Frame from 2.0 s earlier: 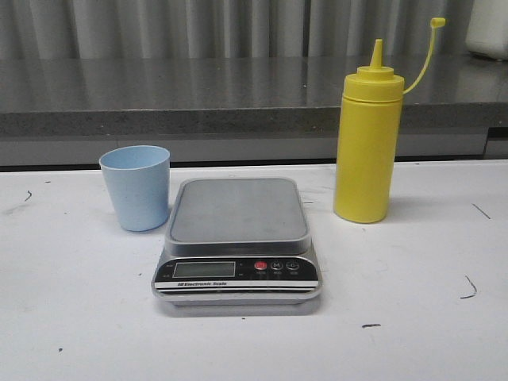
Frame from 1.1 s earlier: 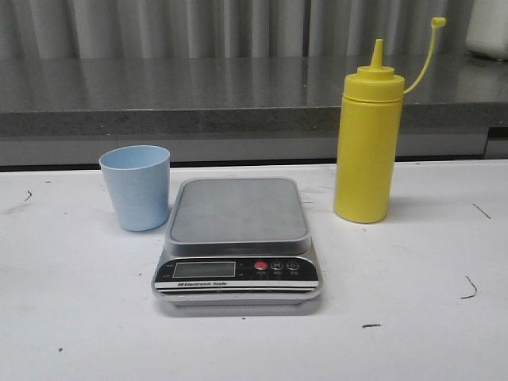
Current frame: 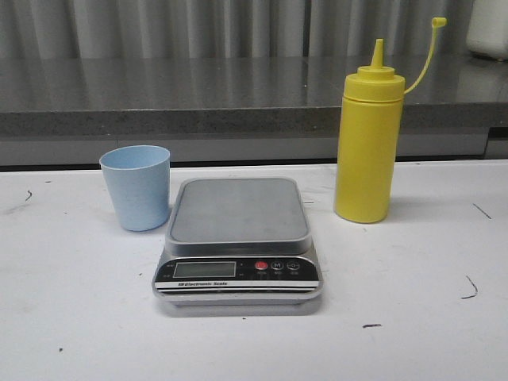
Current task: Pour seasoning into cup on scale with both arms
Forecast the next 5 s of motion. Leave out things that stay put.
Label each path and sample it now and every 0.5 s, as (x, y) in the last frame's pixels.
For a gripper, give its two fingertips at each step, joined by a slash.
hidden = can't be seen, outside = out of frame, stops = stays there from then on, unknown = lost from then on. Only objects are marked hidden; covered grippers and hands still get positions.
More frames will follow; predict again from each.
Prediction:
light blue cup: (137, 187) (137, 187) (137, 187) (137, 187) (137, 187) (137, 187) (147, 181) (197, 148) (243, 130) (243, 149) (240, 159)
robot's left gripper: outside outside outside (28, 93)/(74, 94) (78, 161)/(116, 165) (103, 170)/(122, 172) (113, 177)/(116, 177) (149, 117)/(151, 117) (218, 116)/(220, 117) (220, 133)/(221, 133) (205, 143)/(231, 146)

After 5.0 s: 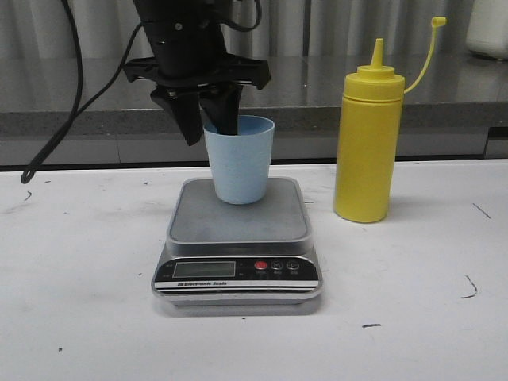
robot's left gripper: (205, 143)/(231, 146) (146, 62)/(178, 64) outside outside stops
robot's right gripper: outside outside outside outside outside outside outside (439, 156)/(495, 143) (382, 201)/(440, 187) (354, 174)/(410, 166) (332, 162)/(383, 157)

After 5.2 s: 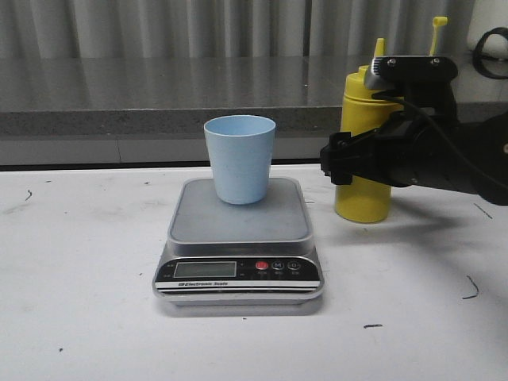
yellow squeeze bottle: (368, 141) (376, 107) (384, 74) (386, 47) (376, 69) (370, 57) (362, 42) (381, 44) (417, 48) (460, 66) (430, 103)
robot's right gripper: (324, 156)/(373, 151) (329, 157)/(367, 153) (353, 112)/(386, 89) (368, 73)/(387, 40) (374, 99)/(370, 58) (381, 75)/(364, 35) (373, 59)/(352, 20) (352, 80)/(347, 37) (406, 67)/(438, 35) (422, 112)/(464, 97) (378, 134)/(416, 124)

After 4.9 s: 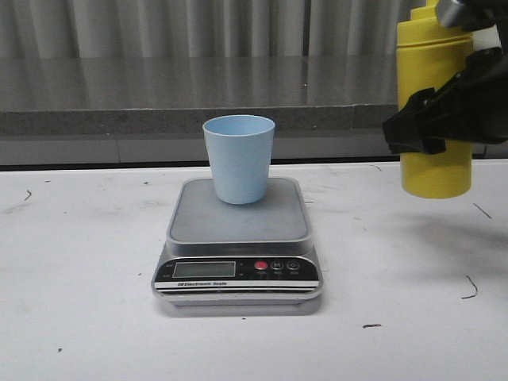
yellow squeeze bottle: (434, 100) (409, 119) (394, 131) (387, 136) (387, 139) stops
robot's right gripper: (383, 129)/(422, 118) (363, 144)/(399, 137) (349, 152)/(383, 145) (339, 162)/(373, 151) (344, 167)/(386, 153) (412, 153)/(466, 139) outside outside outside stops

